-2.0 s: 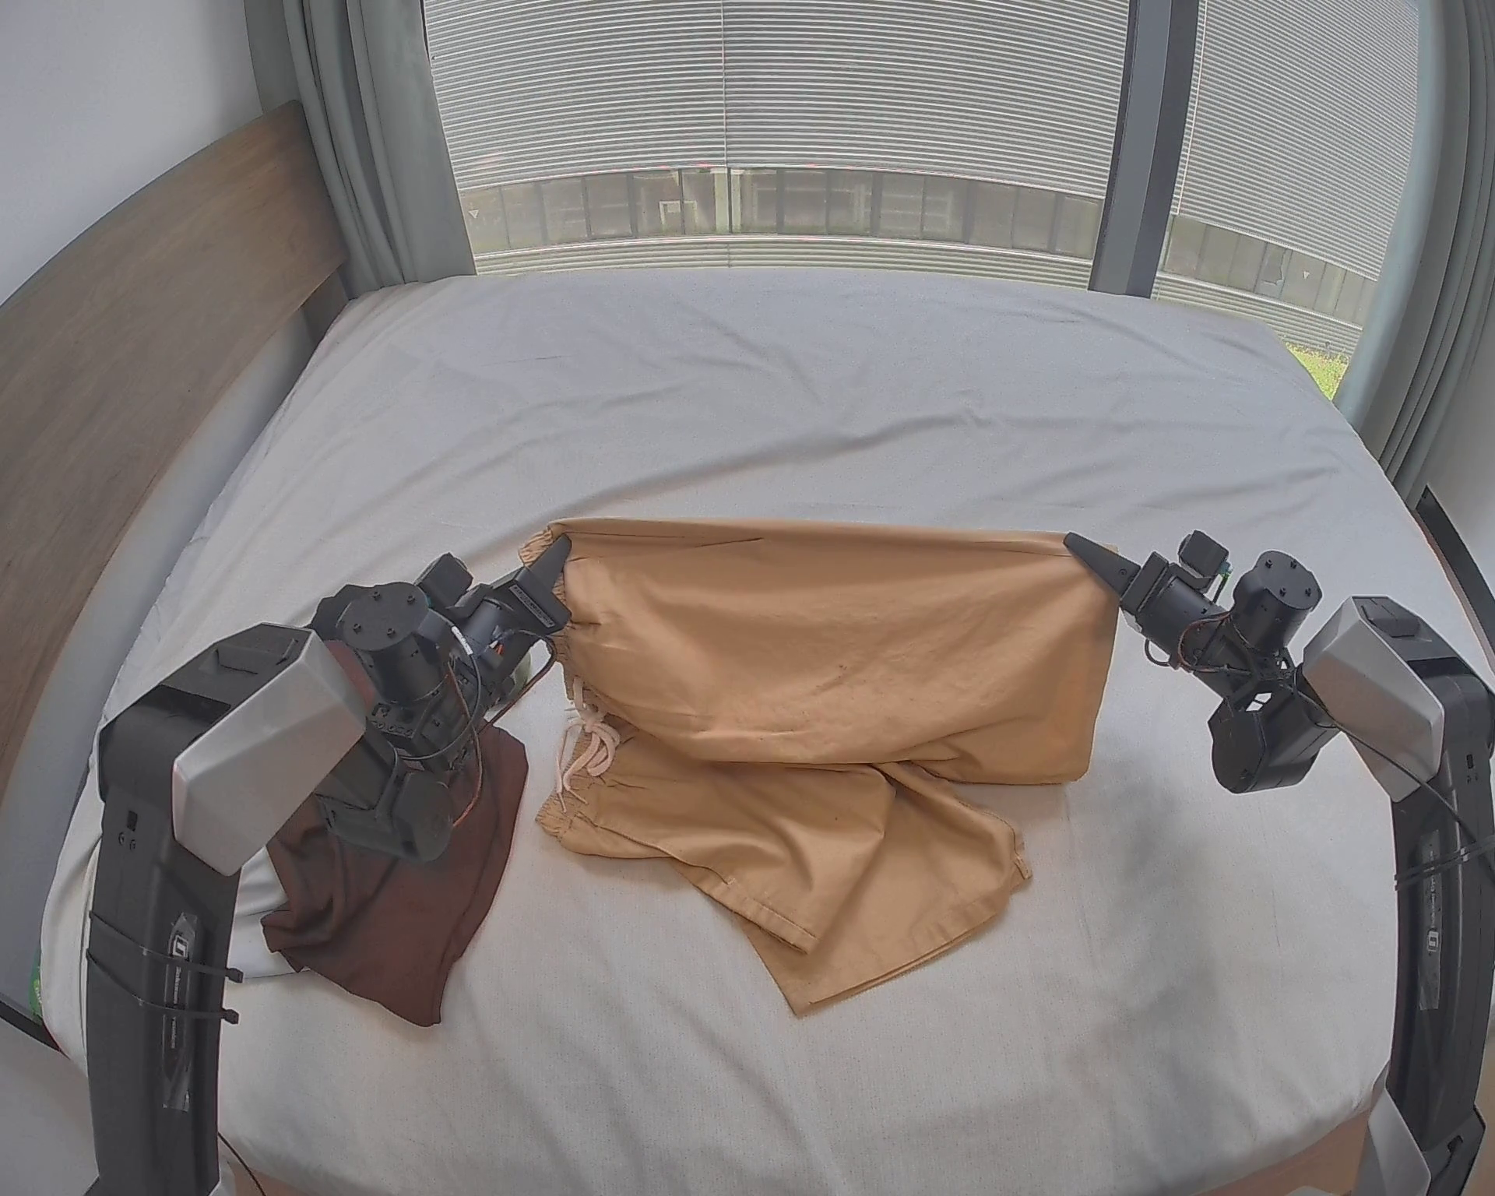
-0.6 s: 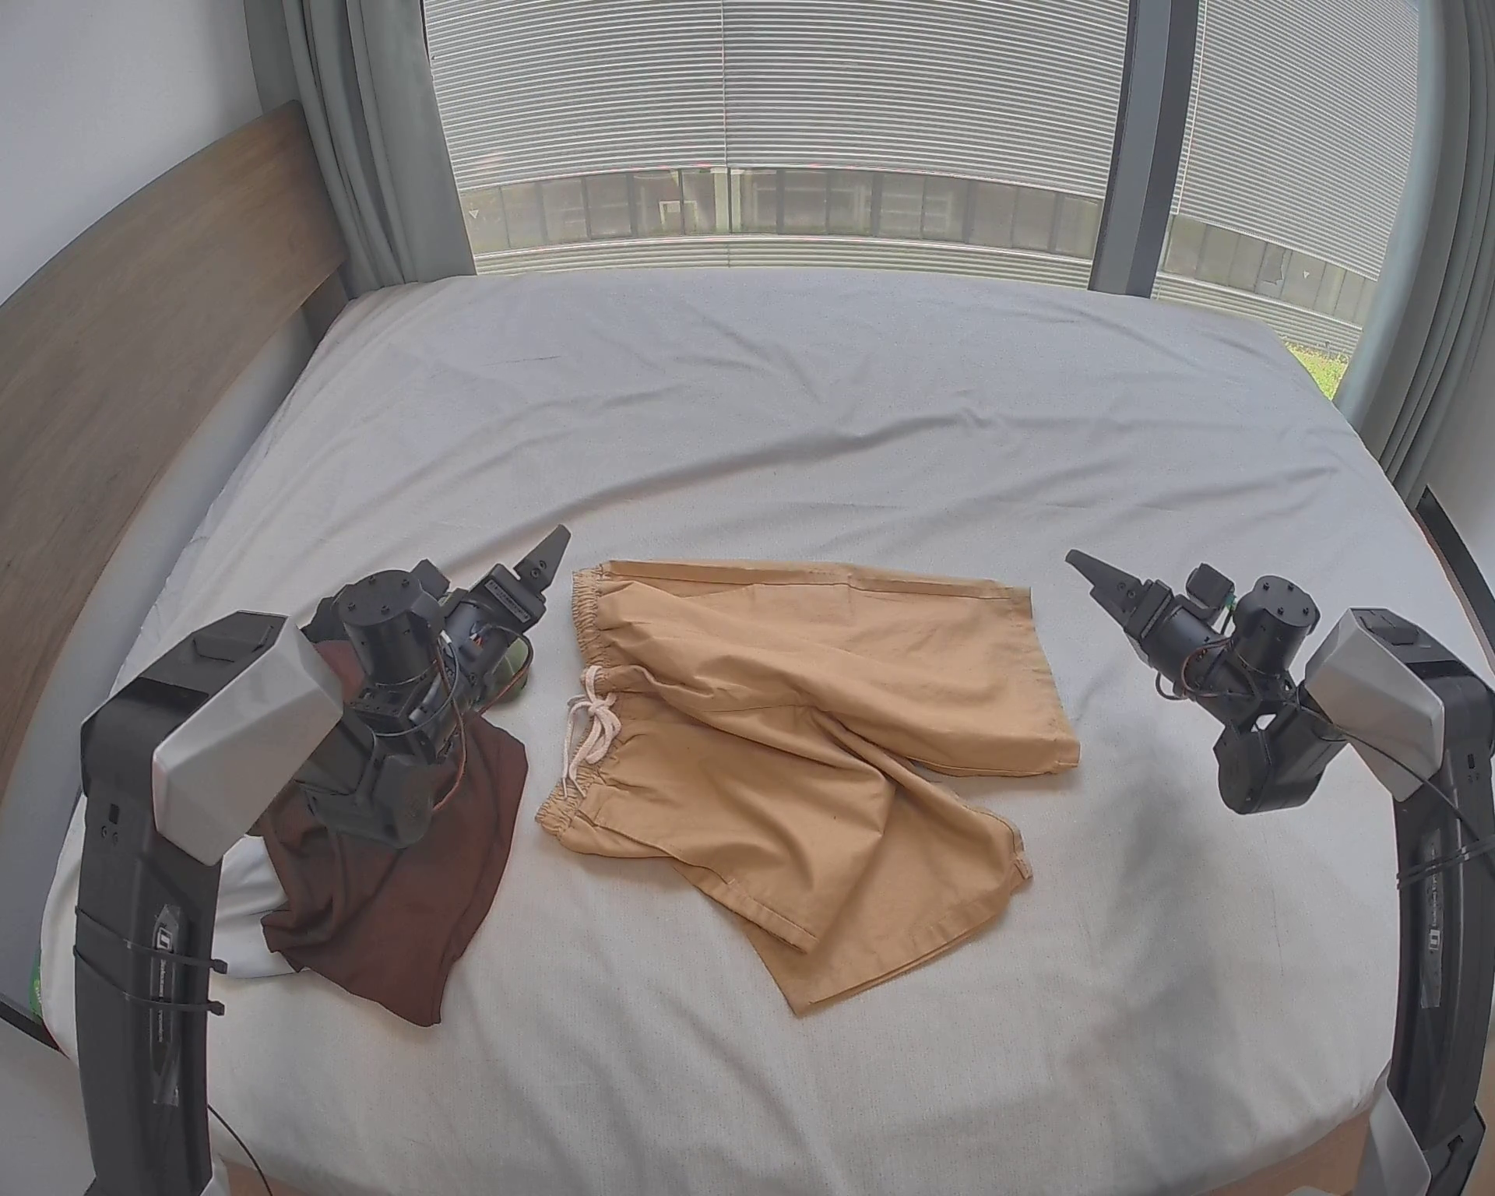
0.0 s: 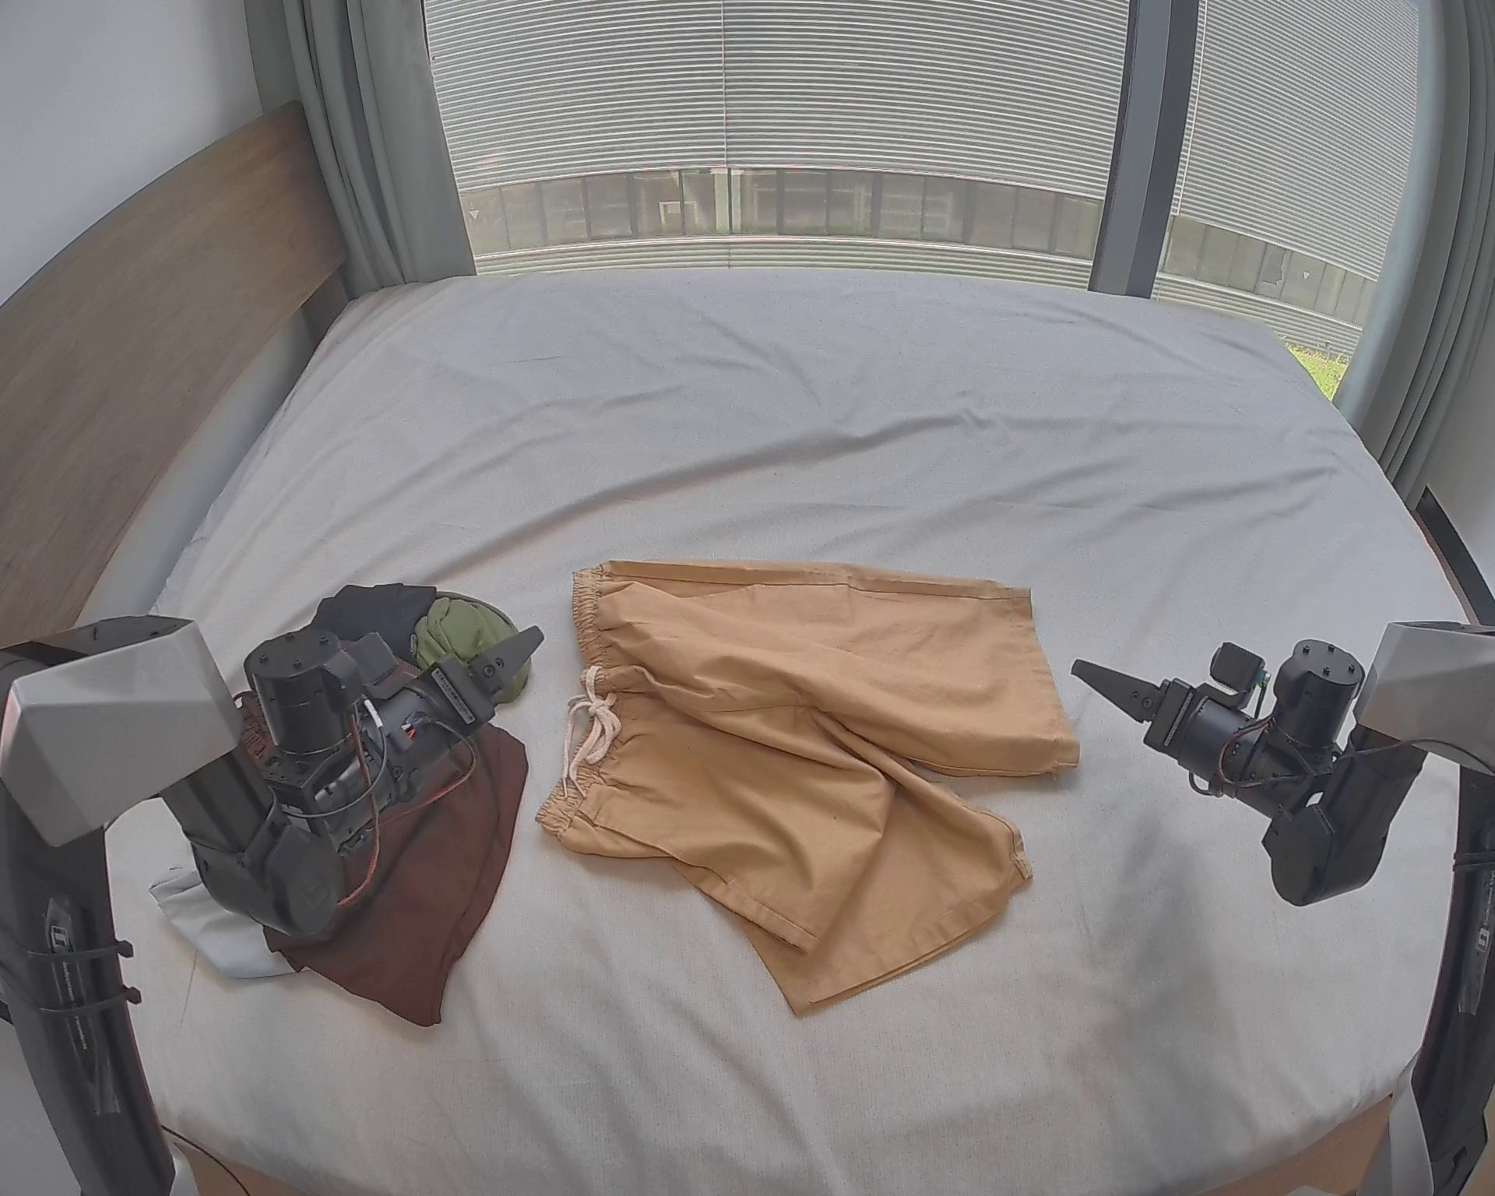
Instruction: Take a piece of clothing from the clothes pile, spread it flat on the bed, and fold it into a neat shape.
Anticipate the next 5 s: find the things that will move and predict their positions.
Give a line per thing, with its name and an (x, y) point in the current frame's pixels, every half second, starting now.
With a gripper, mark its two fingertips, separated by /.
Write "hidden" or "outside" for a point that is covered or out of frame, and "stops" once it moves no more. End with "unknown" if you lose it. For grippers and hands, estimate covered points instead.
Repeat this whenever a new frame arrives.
robot's left gripper: (473, 678)/(536, 632) (450, 738)/(529, 717) (462, 767)/(542, 751) (476, 779)/(556, 765) (478, 777)/(558, 763) (479, 777)/(559, 762) (482, 778)/(562, 764) (483, 780)/(563, 767) (491, 793)/(572, 780) stops
robot's right gripper: (1079, 660)/(1117, 679) (1075, 690)/(1113, 709) (1044, 768)/(1085, 788) (1008, 829)/(1054, 838) (988, 862)/(1037, 865) (994, 864)/(1037, 879) (1020, 866)/(1022, 867) (1072, 808)/(1074, 809) (1082, 777)/(1084, 779) (1082, 767)/(1084, 768) (1051, 791)/(1092, 807)

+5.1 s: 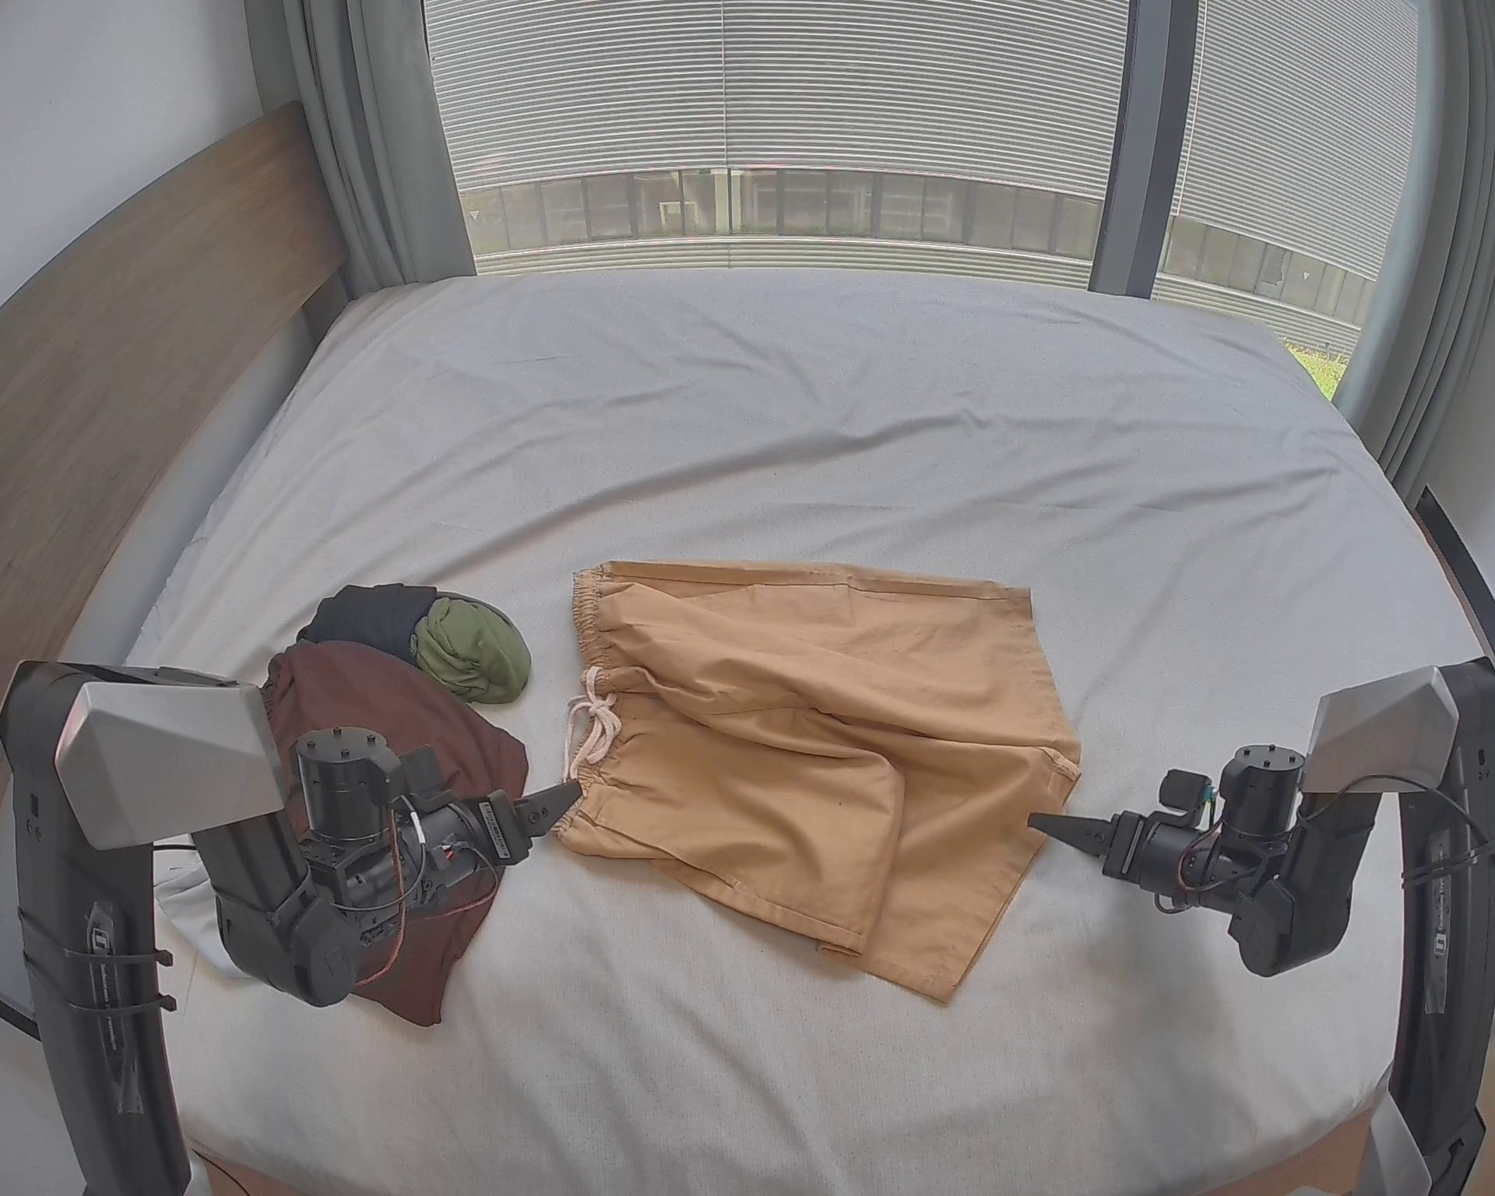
robot's left gripper: (494, 797)/(576, 785) (501, 809)/(582, 797) (508, 823)/(588, 811) (506, 822)/(586, 810) (507, 820)/(586, 808) (506, 817)/(586, 806) (507, 817)/(586, 806) (511, 816)/(590, 803) (530, 815)/(604, 792) (533, 808)/(605, 785) (562, 797)/(567, 796)
robot's right gripper: (1037, 810)/(1080, 825) (964, 898)/(1012, 904) (933, 934)/(986, 937) (918, 961)/(975, 962) (899, 963)/(963, 961) (885, 951)/(951, 955) (915, 954)/(928, 955) (931, 959)/(934, 959) (933, 950)/(936, 951) (934, 946)/(937, 947) (952, 962)/(955, 962)

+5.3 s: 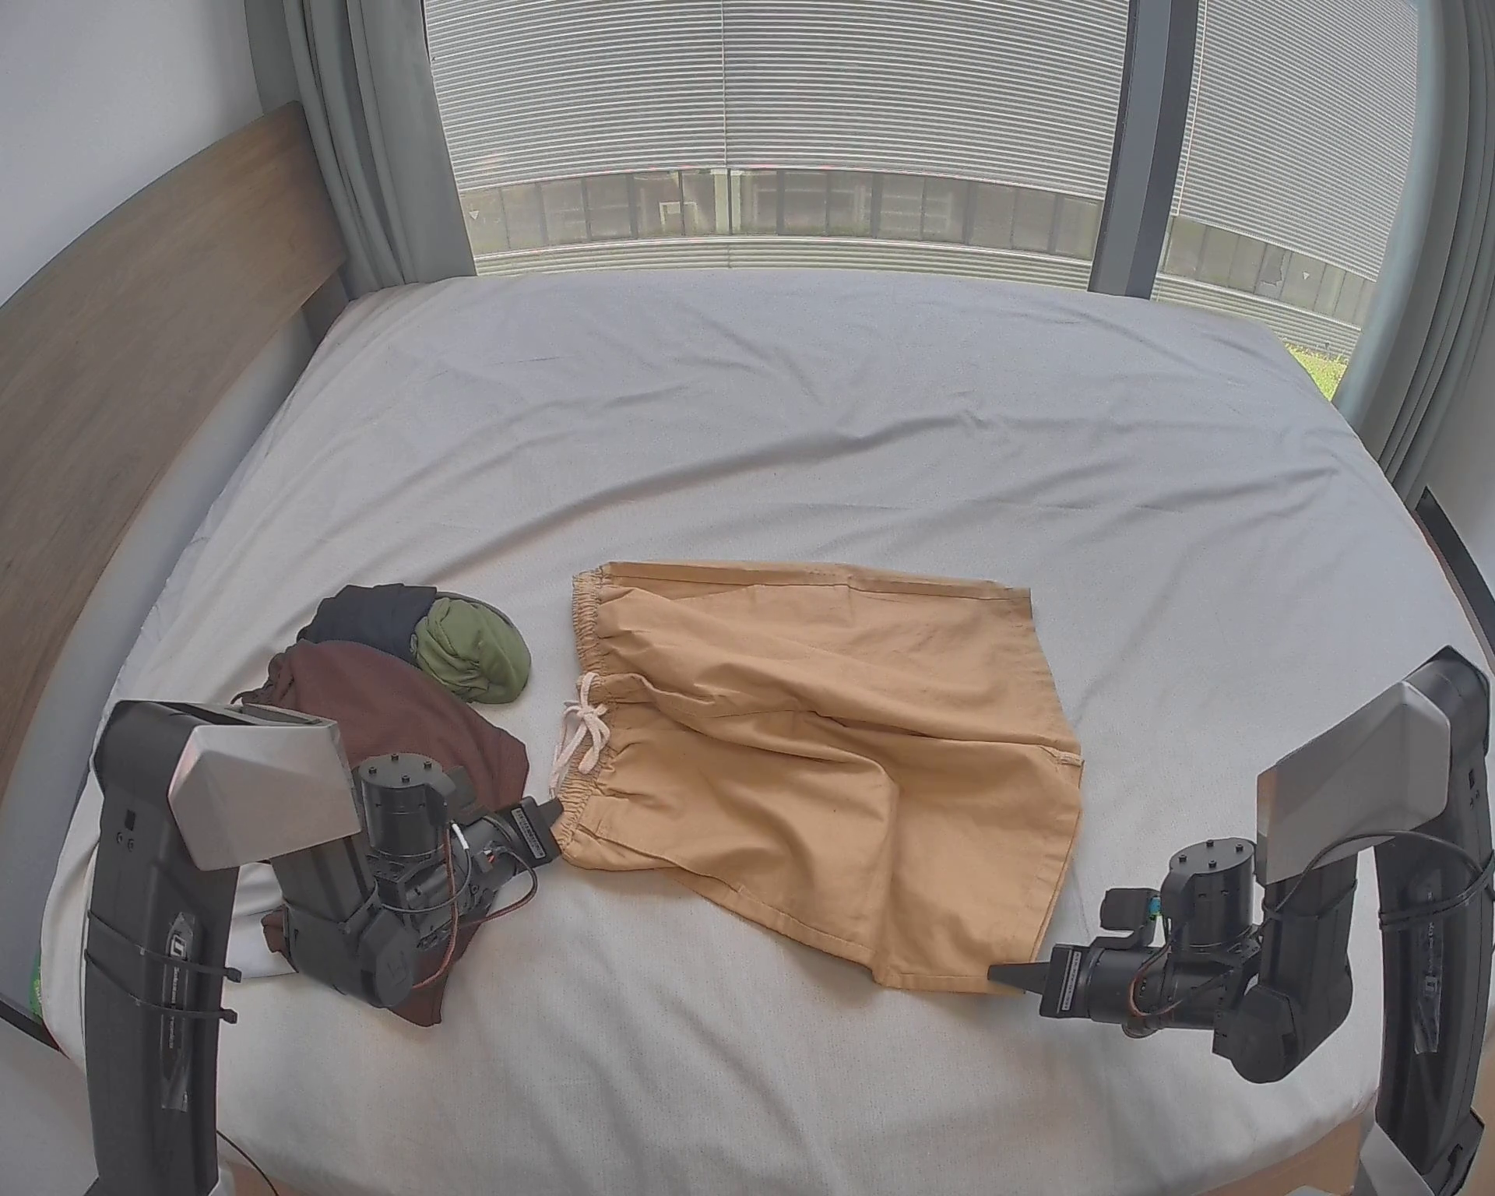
tan drawstring shorts: (834, 761) (828, 783) (825, 796) (822, 807) stops
robot's left gripper: (554, 804)/(559, 802) (533, 821)/(538, 820) (511, 871)/(516, 870) (494, 892)/(499, 891) (480, 912)/(528, 904) (475, 927)/(557, 914) (495, 943)/(576, 927) (508, 946)/(571, 932) (535, 938)/(541, 937) stops
robot's right gripper: (992, 964)/(995, 965) (1049, 990)/(1052, 990) (1066, 995)/(1069, 995) (1080, 1001)/(1083, 1001) (1080, 1002)/(1093, 1001) (1086, 959)/(1146, 958) (1085, 959)/(1145, 958) (1084, 960)/(1144, 959) (1083, 964)/(1143, 962) (1060, 996)/(1122, 991) (1081, 1003)/(1091, 1002)

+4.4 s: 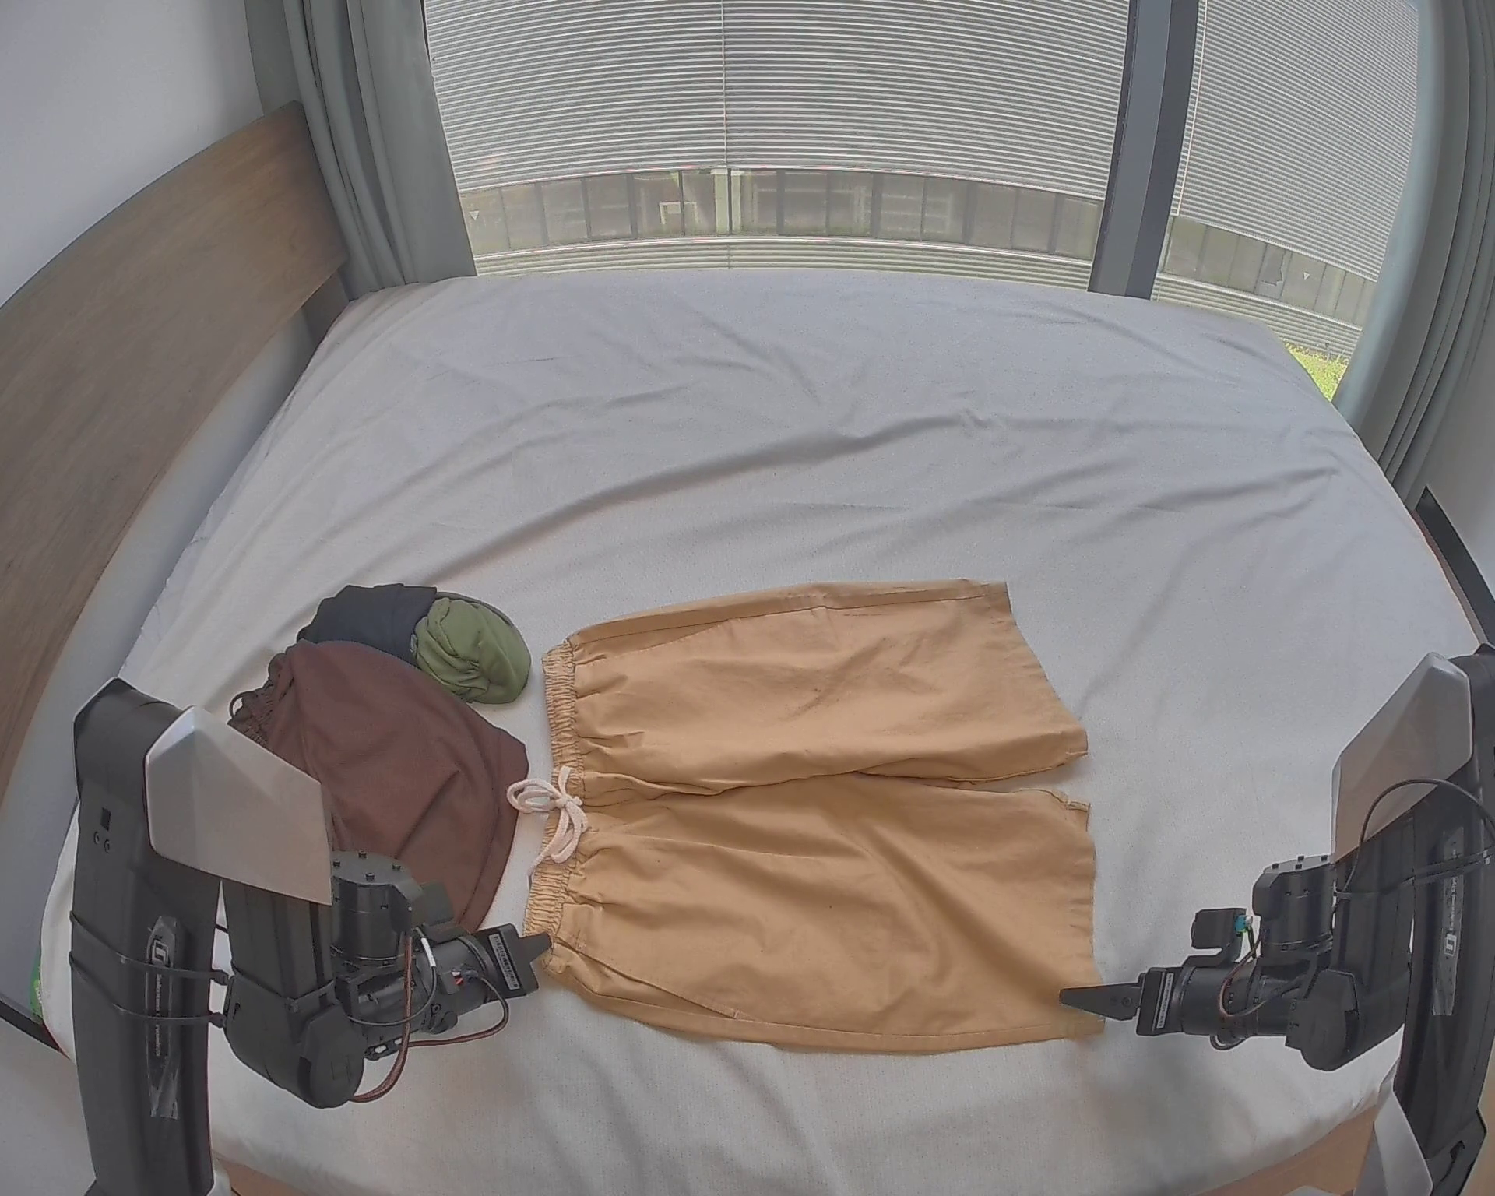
tan drawstring shorts: (820, 818) (820, 818) (820, 818) (820, 818) (820, 819) (820, 827) (820, 839) (818, 830) (815, 808) (816, 780) (822, 757)
robot's left gripper: (541, 939)/(547, 938) (542, 941)/(549, 940) (542, 941)/(548, 940) (542, 942)/(548, 940) (543, 943)/(549, 942) (528, 969)/(534, 968) (520, 1010)/(526, 1011) (531, 971)/(537, 970) (537, 900)/(543, 899) (536, 865)/(542, 863) (533, 831)/(538, 827)
robot's right gripper: (1065, 989)/(1127, 985) (1071, 1005)/(1101, 1001) (1084, 1005)/(1086, 1005) (1047, 1017)/(1110, 1006) (1079, 1012)/(1083, 1012) (1090, 1019)/(1094, 1018) (1098, 1019)/(1101, 1018) (1097, 968)/(1100, 967) (1104, 892)/(1107, 892) (1111, 829)/(1113, 829) (1110, 760)/(1113, 761)

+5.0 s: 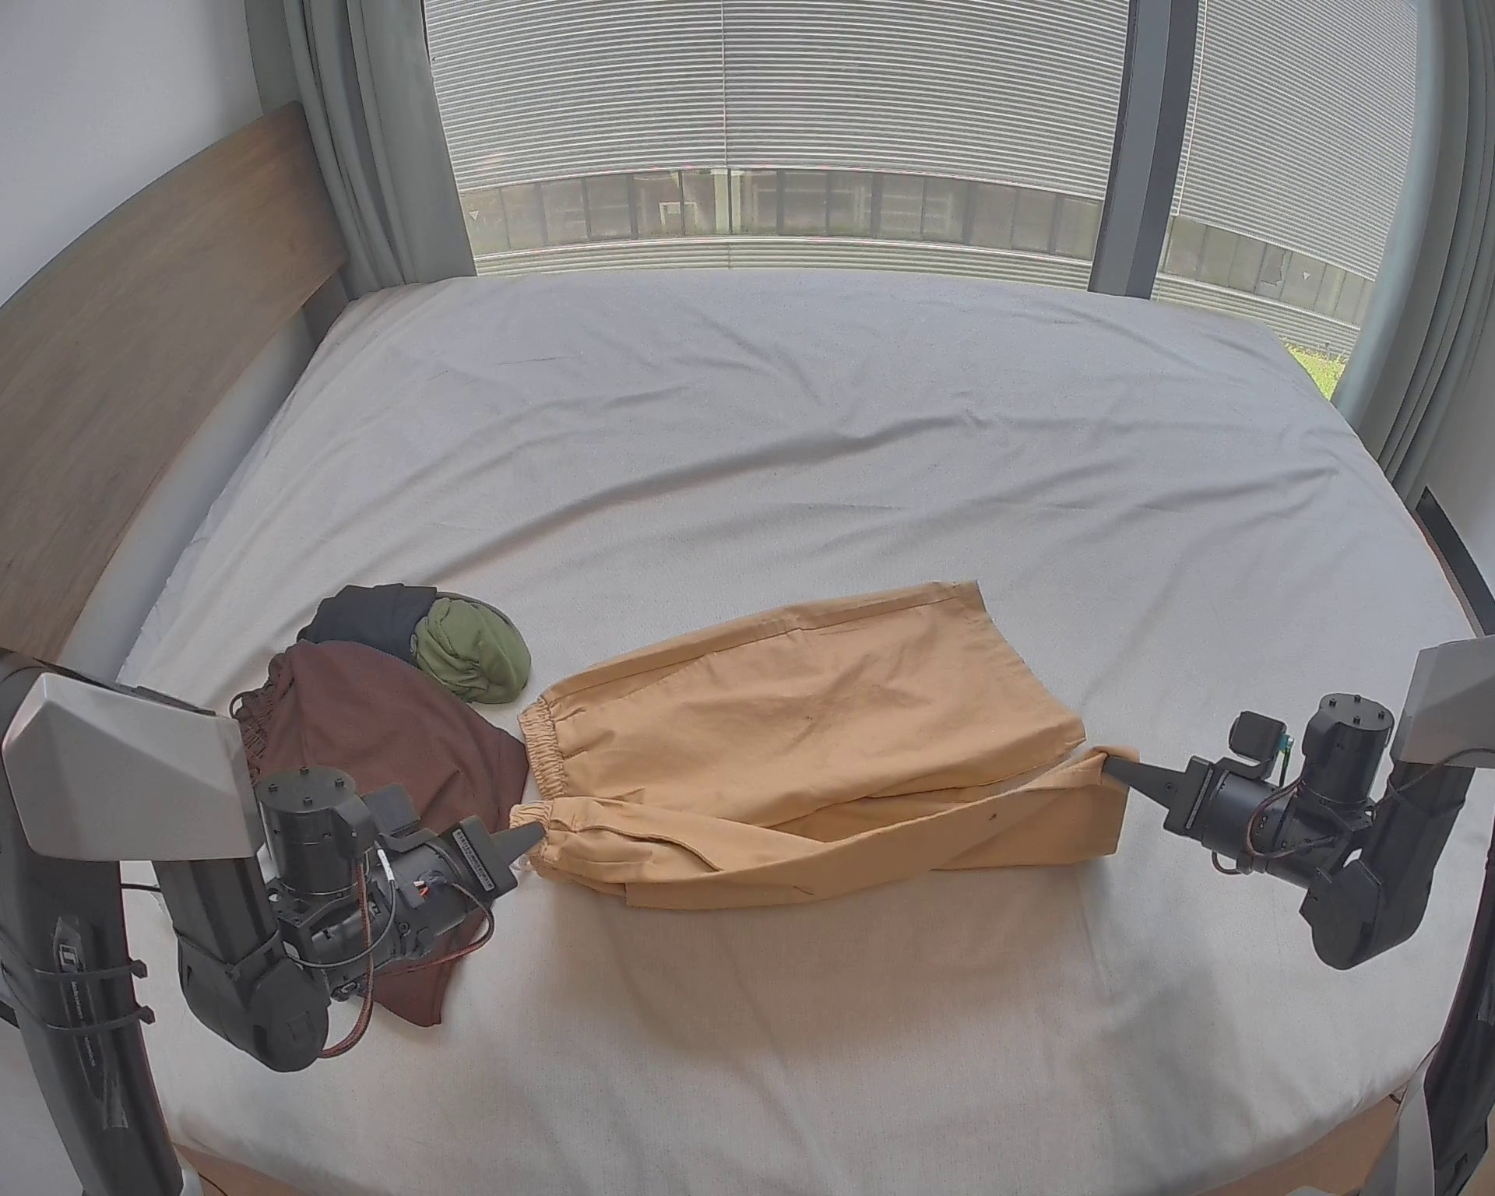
tan drawstring shorts: (822, 757) (827, 744) (830, 730) (831, 716) (829, 707) (822, 705) (815, 706) (808, 708) stops
robot's left gripper: (533, 831)/(538, 827) (543, 801)/(548, 797) (535, 774)/(540, 770) (526, 745)/(531, 741) (516, 730)/(520, 726) (516, 712)/(521, 707) (508, 708)/(512, 704) (510, 713)/(515, 708) (469, 723)/(517, 663) (459, 722)/(509, 659) (489, 715)/(552, 664)
robot's right gripper: (1110, 760)/(1113, 761) (1106, 710)/(1108, 712) (1105, 620)/(1107, 622) (1088, 564)/(1091, 566) (1066, 544)/(1068, 547) (1048, 551)/(1050, 553) (1024, 553)/(1026, 555) (1006, 558)/(1009, 559) (990, 532)/(1034, 560) (981, 560)/(1033, 591) (1022, 634)/(1075, 667)

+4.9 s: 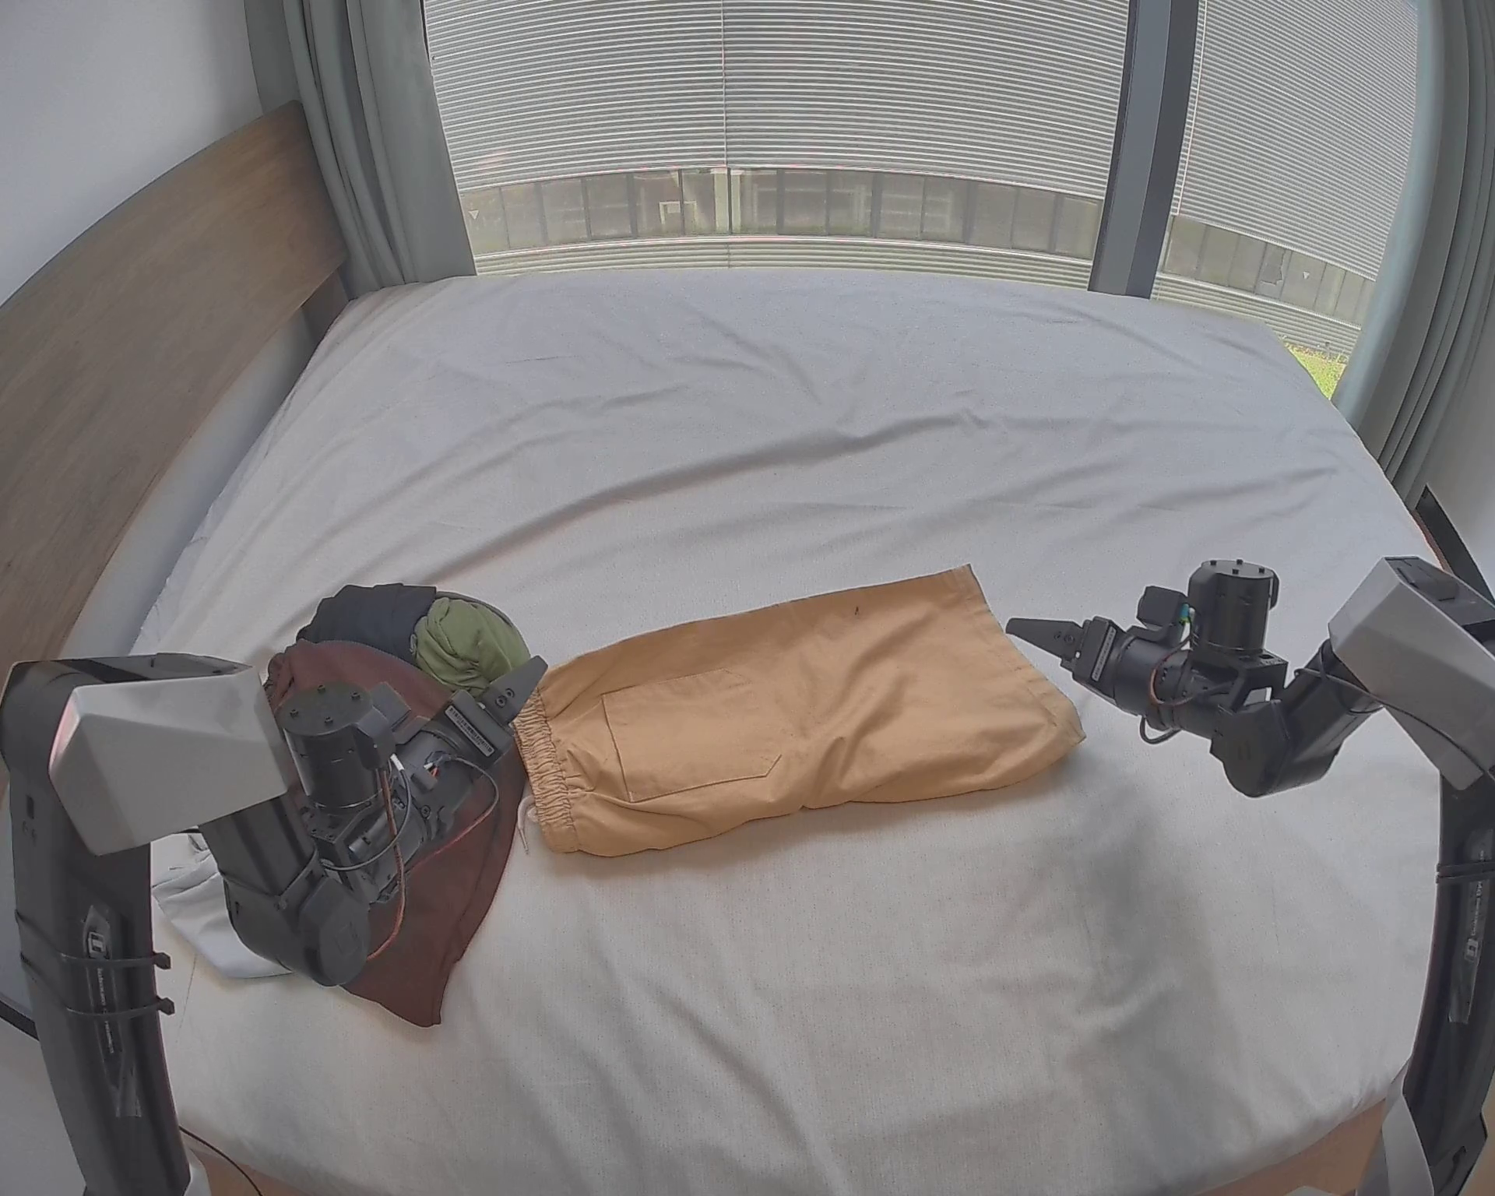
tan drawstring shorts: (799, 715) (799, 715) (799, 715) (799, 715) (799, 715) (799, 715) (799, 715) (799, 715) (801, 722) (816, 756) (844, 797)
robot's left gripper: (482, 721)/(538, 663) (493, 706)/(579, 694) (466, 719)/(563, 739) (463, 735)/(561, 758) (465, 735)/(561, 758) (467, 740)/(564, 763) (469, 739)/(565, 760) stops
robot's right gripper: (1012, 618)/(1065, 652) (1044, 648)/(1097, 680) (1036, 679)/(1090, 711) (1014, 726)/(1069, 758) (988, 749)/(1045, 782) (951, 725)/(1002, 765) (919, 701)/(966, 742) (927, 713)/(955, 737) (944, 735)/(949, 738) (965, 793)/(970, 796) (1009, 861)/(1015, 863)

